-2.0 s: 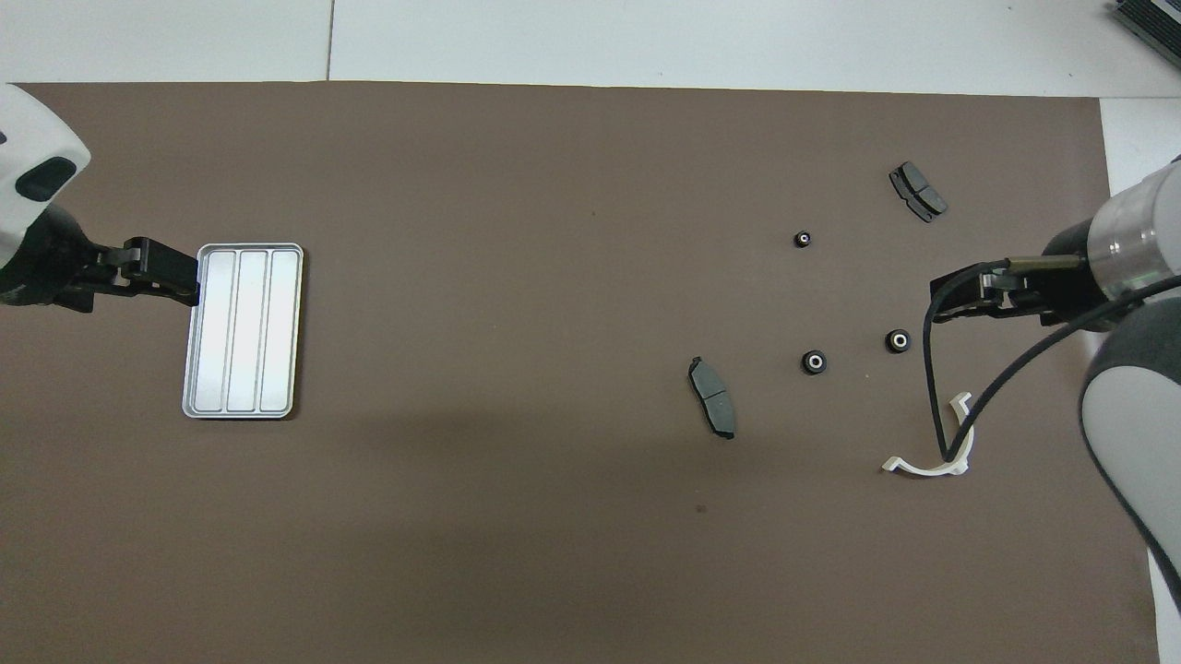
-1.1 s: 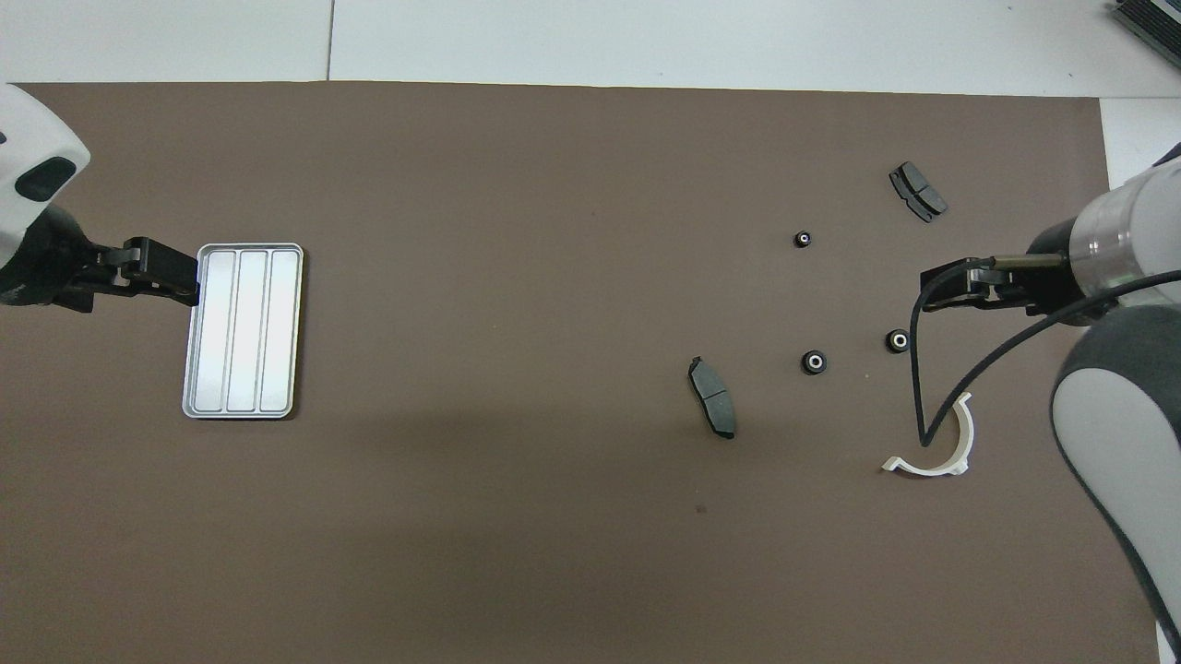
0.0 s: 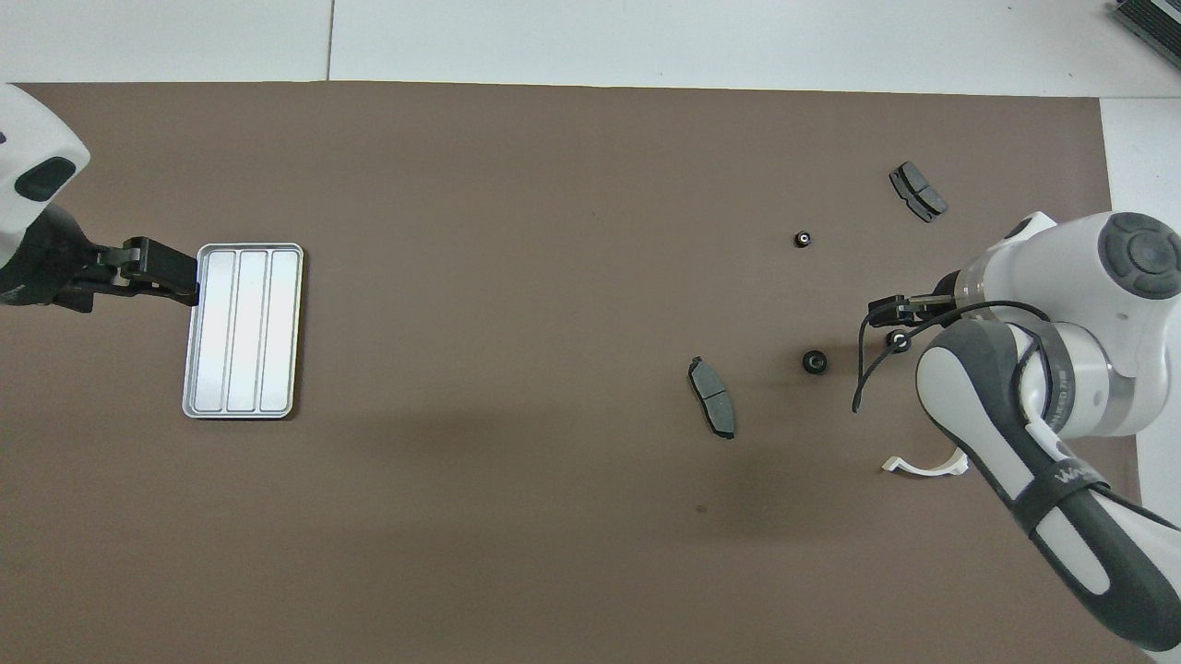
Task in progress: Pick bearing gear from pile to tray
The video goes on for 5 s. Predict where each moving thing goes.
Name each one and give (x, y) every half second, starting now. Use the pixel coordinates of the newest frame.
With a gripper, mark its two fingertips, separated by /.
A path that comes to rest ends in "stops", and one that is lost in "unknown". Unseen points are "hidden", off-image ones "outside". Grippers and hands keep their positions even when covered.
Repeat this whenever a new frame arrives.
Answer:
black bearing gear: (897, 341) (897, 341) (897, 341) hidden hidden hidden hidden hidden hidden (550, 349) (550, 349)
robot's left gripper: (182, 291)/(80, 298) (182, 291)/(80, 298) (182, 291)/(80, 298) (182, 291)/(80, 298) (182, 291)/(80, 298) (182, 291)/(80, 298) (182, 290)/(80, 298) (182, 291)/(80, 298) (183, 290)/(80, 297) (201, 279)/(98, 284) (438, 274)/(347, 289)
robot's right gripper: (944, 316)/(877, 317) (930, 329)/(869, 330) (920, 341)/(869, 342) (909, 341)/(886, 341) (858, 324)/(835, 321) (722, 334)/(699, 325) (609, 336)/(588, 324) (557, 352)/(537, 339) (570, 360)/(529, 334) (638, 329)/(584, 306) (769, 326)/(704, 315)

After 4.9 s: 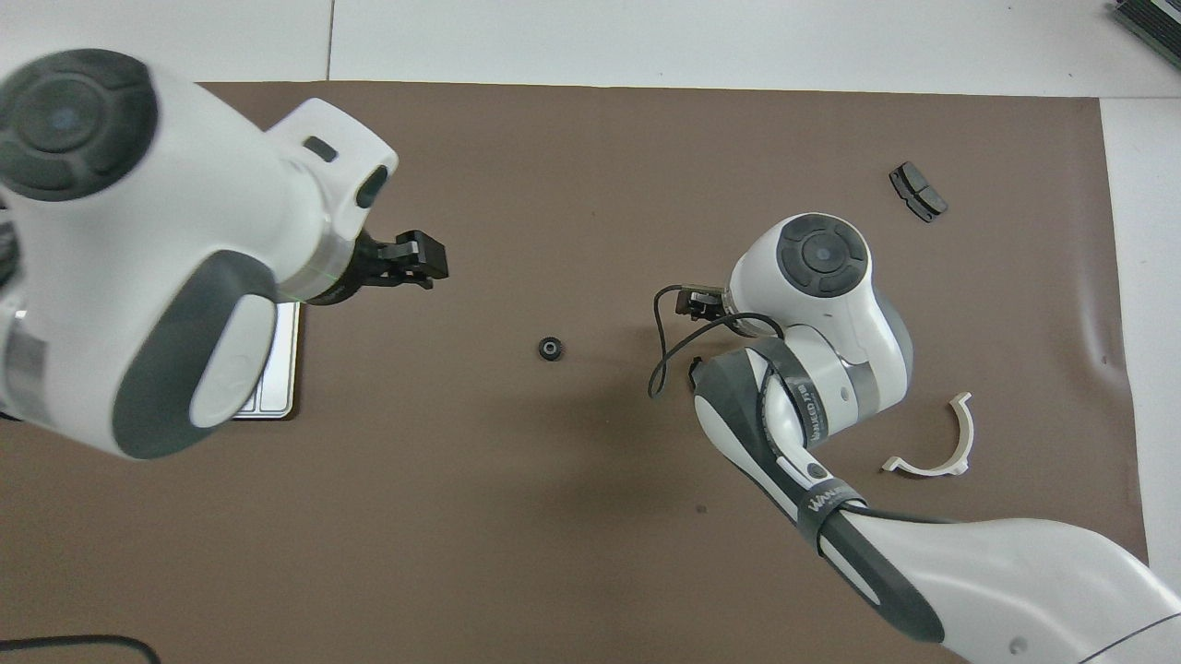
black bearing gear: (550, 349) (550, 349) (550, 349) hidden hidden hidden hidden (349, 258) (292, 271) (250, 292) hidden
black bearing gear: hidden (814, 361) (814, 361) (814, 361) hidden hidden hidden hidden hidden hidden (550, 349)
robot's left gripper: (407, 272)/(314, 287) (563, 286)/(492, 300) (564, 304)/(498, 313) (572, 333)/(509, 339) (568, 336)/(519, 339) (558, 339)/(535, 341) (557, 339)/(534, 340) (434, 262)/(409, 266) (283, 259)/(258, 259) (261, 290)/(220, 286) (342, 258)/(274, 257)
robot's right gripper: (759, 324)/(695, 311) (826, 343)/(762, 341) (842, 355)/(782, 354) (843, 359)/(792, 358) (831, 362)/(798, 362) (827, 347)/(804, 347) (815, 326)/(792, 324) (708, 320)/(685, 313) (586, 338)/(565, 328) (562, 355)/(537, 344) (610, 331)/(551, 307)

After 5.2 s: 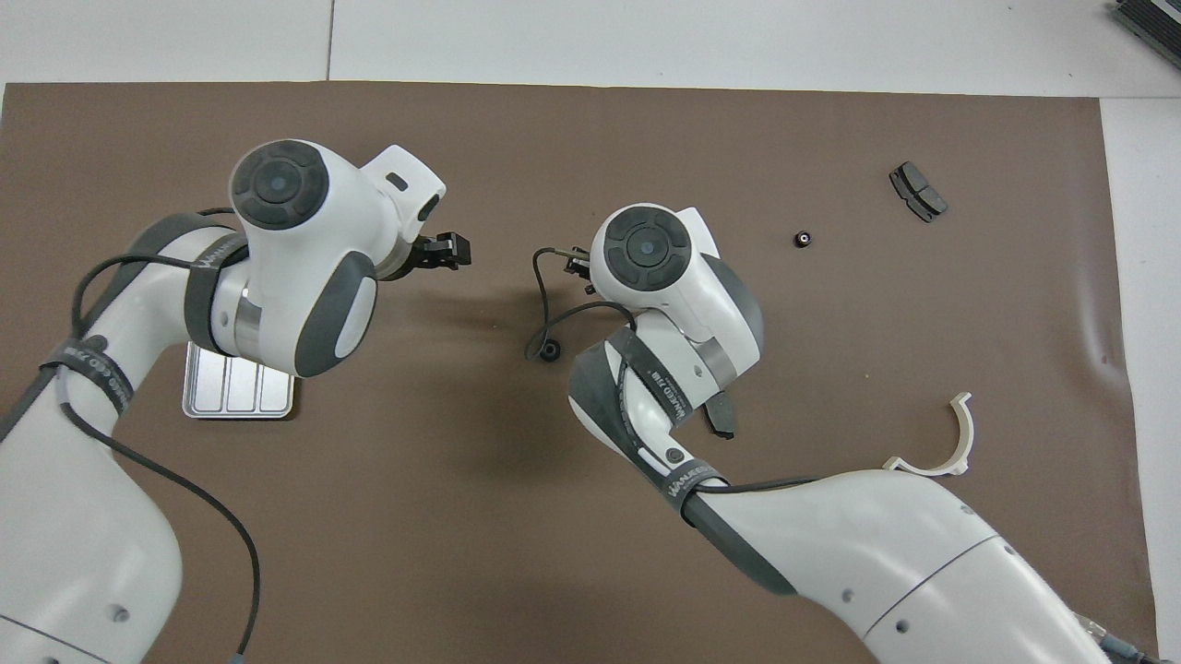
black bearing gear: (550, 349) (550, 349) (550, 349) hidden hidden hidden hidden (300, 301) (222, 341) hidden (225, 349)
small black bearing gear: (803, 238) hidden hidden hidden hidden hidden hidden hidden hidden (554, 347) (554, 347)
robot's left gripper: (439, 254)/(372, 260) (542, 294)/(479, 300) (563, 335)/(507, 338) (566, 339)/(518, 342) (568, 342)/(526, 343) (560, 346)/(536, 347) (480, 302)/(455, 304) (303, 291)/(276, 288) (222, 340)/(197, 333) (260, 323)/(202, 308) (465, 313)/(405, 311)
robot's right gripper: (650, 296)/(590, 275) (768, 242)/(707, 228) (823, 228)/(767, 220) (815, 239)/(770, 233) (800, 236)/(782, 234) (796, 236)/(780, 234) (738, 241)/(723, 238) (612, 296)/(597, 290) (568, 349)/(544, 339) (650, 301)/(587, 272) (800, 274)/(726, 255)

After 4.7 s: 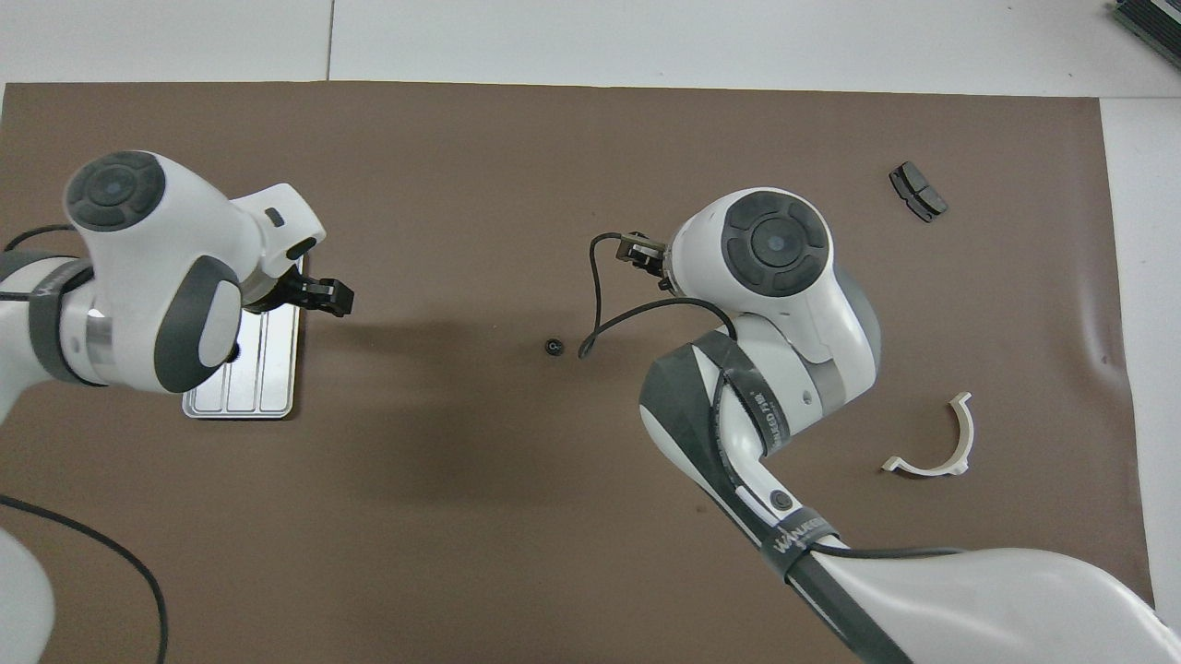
small black bearing gear: (554, 347) (554, 347) (554, 347) hidden hidden hidden hidden hidden hidden (349, 264) (270, 302)
robot's left gripper: (343, 301)/(282, 295) (528, 330)/(472, 329) (551, 331)/(507, 330) (570, 340)/(530, 338) (570, 347)/(539, 345) (565, 348)/(542, 346) (559, 348)/(543, 347) (558, 350)/(542, 349) (540, 324)/(523, 324) (404, 257)/(385, 259) (230, 297)/(212, 295)
robot's right gripper: (718, 286)/(650, 260) (881, 258)/(798, 245) (1029, 249)/(931, 242) (1046, 289)/(947, 282) (1046, 305)/(948, 298) (1055, 320)/(955, 314) stops

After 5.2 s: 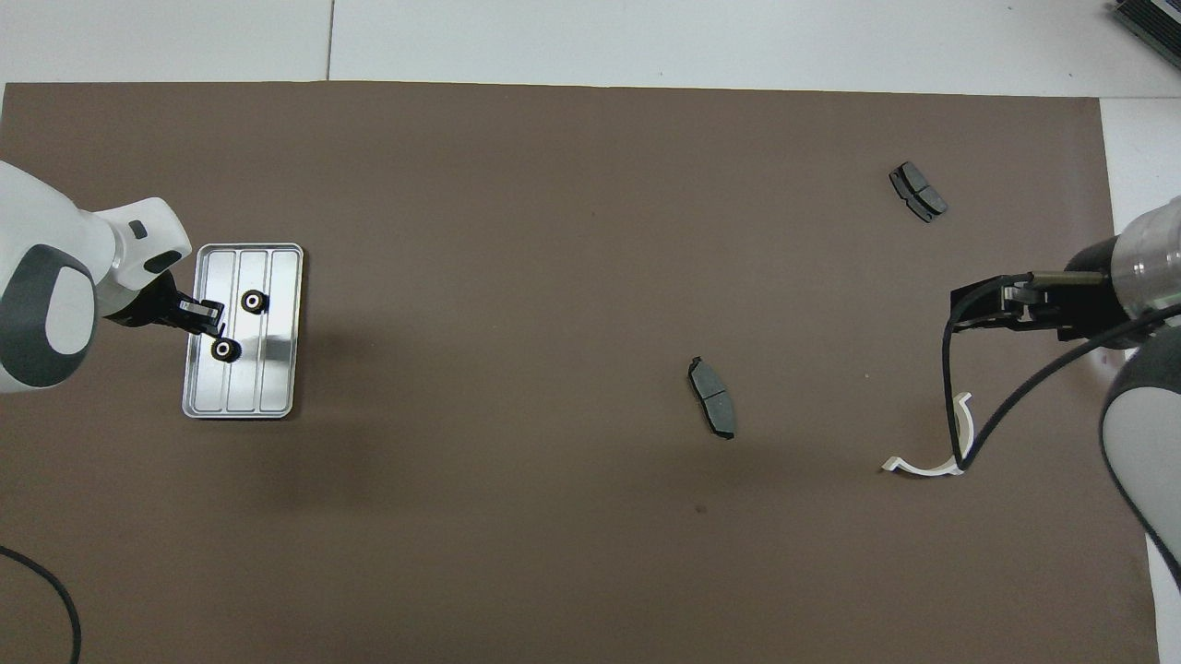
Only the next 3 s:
small black bearing gear: (218, 328) (251, 350) stops
robot's left gripper: (211, 326)/(194, 323) (245, 350)/(224, 346) (239, 300)/(169, 287) (187, 268)/(100, 257) (151, 274)/(56, 261) (144, 272)/(43, 267) (141, 272)/(40, 267)

